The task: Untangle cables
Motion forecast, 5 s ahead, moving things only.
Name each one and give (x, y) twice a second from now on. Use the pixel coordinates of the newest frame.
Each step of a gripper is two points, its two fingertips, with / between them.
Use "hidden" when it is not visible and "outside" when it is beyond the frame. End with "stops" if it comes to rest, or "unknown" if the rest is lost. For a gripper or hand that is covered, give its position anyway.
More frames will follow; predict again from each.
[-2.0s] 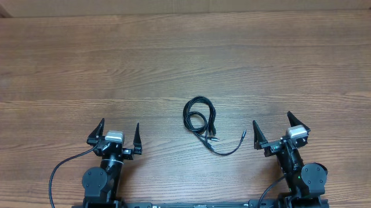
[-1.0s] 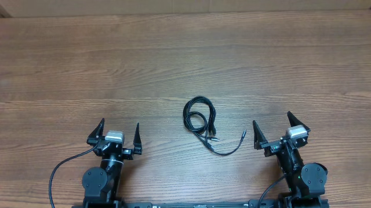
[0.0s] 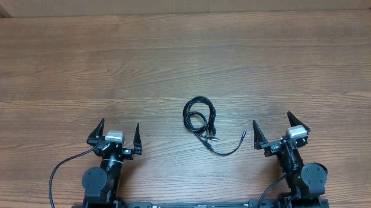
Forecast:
robot's left gripper: (105, 120)/(137, 124) (105, 120)/(137, 124) (105, 120)/(137, 124) (104, 121)/(136, 125) (102, 114)/(134, 119) (106, 105)/(137, 109) (131, 111)/(158, 116) (156, 112)/(180, 120) (169, 112)/(193, 119) (176, 115)/(197, 118) (181, 116)/(193, 117)

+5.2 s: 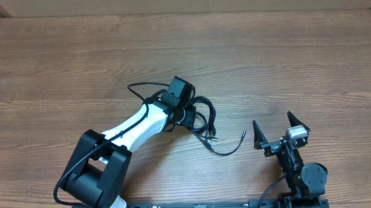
black cable bundle: (203, 121) (203, 121) (204, 121) (206, 114) (212, 111) (220, 120) (225, 124) (228, 128) (231, 132) (235, 137) (237, 140)
robot's left gripper: (183, 116)/(194, 117) (184, 117)/(191, 118) (189, 117)/(189, 117) (192, 100)/(192, 101) (200, 98)/(200, 98) (211, 103)/(211, 103) (217, 109)/(217, 109) (221, 113)/(221, 113) (232, 125)/(232, 125) (233, 132)/(233, 132) (233, 137)/(233, 137)
robot's right gripper: (256, 121)/(287, 113) (256, 121)/(287, 113) (256, 121)/(287, 113) (256, 121)/(287, 113) (256, 121)/(287, 113) (245, 130)/(272, 116) (254, 130)/(284, 119) (252, 122)/(280, 114) (251, 120)/(279, 111) (253, 120)/(281, 113) (253, 116)/(283, 108)

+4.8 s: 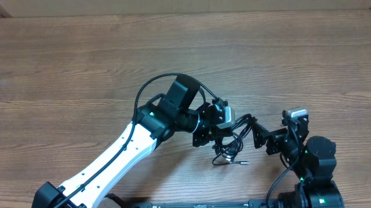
black cable bundle: (235, 139) (240, 142) (244, 142) (244, 142) (235, 135) (230, 130) (232, 132) (236, 138) (241, 146) (242, 151) (242, 139)
robot's left gripper: (232, 134)/(232, 134) (237, 143)/(237, 144) (240, 154)/(240, 154) (238, 156)/(238, 156) (221, 133)/(221, 133) (218, 130)/(218, 130) (222, 131)/(222, 131) (229, 141)/(229, 141) (236, 150)/(236, 150) (241, 159)/(241, 159) (238, 149)/(238, 149)
robot's right gripper: (253, 119)/(282, 112) (254, 114)/(284, 106) (255, 111)/(286, 102) (261, 110)/(292, 105) (274, 111)/(306, 115) (263, 111)/(294, 109) (245, 123)/(272, 108) (248, 119)/(277, 105) (247, 117)/(275, 101) (246, 114)/(275, 98) (267, 105)/(298, 106)

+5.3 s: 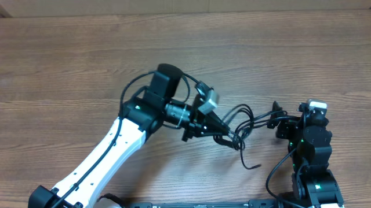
black cable bundle: (242, 129) (244, 126) (246, 123) (244, 119) (241, 114) (238, 109) (235, 103) (239, 107) (242, 111) stops
robot's left gripper: (228, 131)/(228, 131) (223, 126)/(223, 126) (220, 129)/(220, 129) (219, 131)/(219, 131) (226, 113)/(226, 113) (226, 109)/(226, 109) (221, 103)/(221, 103) (215, 99)/(215, 99) (225, 110)/(225, 110) (234, 119)/(234, 119) (226, 109)/(226, 109)
robot's right gripper: (278, 103)/(310, 109) (290, 102)/(323, 112) (306, 93)/(340, 108) (299, 95)/(334, 107) (262, 106)/(286, 114) (253, 109)/(270, 118) (247, 112)/(264, 120) (251, 106)/(258, 122) (251, 104)/(252, 120) (255, 112)/(255, 112) (269, 129)/(269, 129)

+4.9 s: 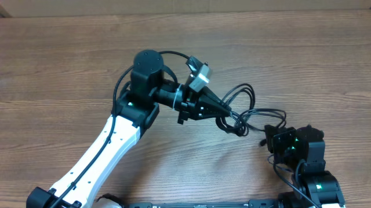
black cable bundle: (244, 114) (240, 112) (236, 111) (227, 101) (226, 92) (236, 95) (243, 102) (246, 107) (249, 112) (252, 113) (247, 110)
robot's left gripper: (228, 112)/(228, 112) (222, 107)/(222, 107) (215, 102)/(215, 102) (207, 95)/(207, 96) (212, 81)/(212, 81) (228, 88)/(228, 88) (232, 95)/(232, 95) (239, 104)/(239, 106) (236, 95)/(243, 117) (221, 100)/(238, 111) (214, 102)/(234, 106)
robot's right gripper: (267, 128)/(267, 128) (277, 135)/(277, 135) (283, 137)/(283, 137) (286, 134)/(288, 142) (254, 112)/(272, 122) (235, 123)/(253, 115) (235, 124)/(243, 115) (240, 119)/(240, 119) (252, 113)/(252, 113) (254, 112)/(254, 112) (249, 108)/(249, 108)

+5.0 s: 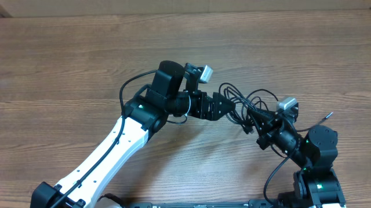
black cable bundle: (247, 110) (246, 110) (245, 109) (248, 106) (251, 105) (249, 107) (239, 102) (223, 96) (217, 99) (231, 108) (244, 117)
robot's left gripper: (214, 102)/(234, 106) (211, 98)/(233, 95) (221, 100)/(227, 97) (230, 94)/(230, 94) (243, 99)/(243, 99) (237, 100)/(237, 100) (223, 91)/(223, 91) (209, 76)/(209, 76) (205, 89)/(205, 89) (230, 114)/(230, 114) (228, 120)/(228, 120)
robot's right gripper: (249, 108)/(249, 108) (249, 109)/(249, 109) (246, 110)/(246, 110) (248, 114)/(248, 114) (267, 110)/(267, 110) (273, 110)/(273, 110) (261, 113)/(285, 116) (253, 112)/(277, 116) (244, 109)/(262, 108) (247, 100)/(257, 108) (246, 100)/(247, 102)

